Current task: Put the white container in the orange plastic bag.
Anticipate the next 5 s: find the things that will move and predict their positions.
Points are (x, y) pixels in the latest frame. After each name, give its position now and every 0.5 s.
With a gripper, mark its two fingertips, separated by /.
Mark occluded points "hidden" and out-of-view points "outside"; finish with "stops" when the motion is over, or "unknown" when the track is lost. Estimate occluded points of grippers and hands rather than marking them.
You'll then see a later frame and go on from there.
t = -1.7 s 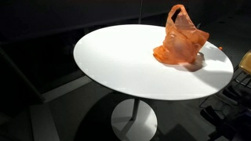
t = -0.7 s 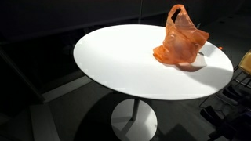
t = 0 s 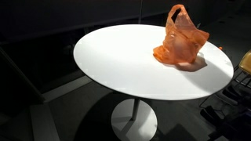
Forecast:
white container with orange label: hidden hidden (211, 3) (204, 11) (195, 21) (190, 26) (189, 28) (189, 27) (190, 20) (191, 12) (190, 12)
black robot gripper: outside outside (207, 2)/(214, 4) (200, 9)/(208, 11) (191, 18)/(200, 21) (187, 23)/(196, 25) (186, 24)/(194, 27) (186, 23)/(195, 26) (187, 16)/(196, 19) (187, 8)/(196, 12) (187, 8)/(196, 12)

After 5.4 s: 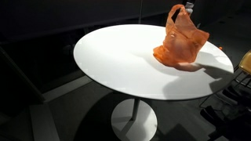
white container with orange label: (187, 13) (185, 21) (187, 31) (188, 36) (187, 41) (187, 42) stops
black robot gripper: (183, 9)/(192, 13) (181, 17)/(190, 20) (183, 26)/(192, 29) (181, 26)/(196, 31) (180, 23)/(196, 31) (179, 20)/(193, 30) (179, 24)/(191, 34) (179, 25)/(191, 35) (181, 24)/(193, 33) (183, 15)/(196, 24) (189, 0)/(202, 4)

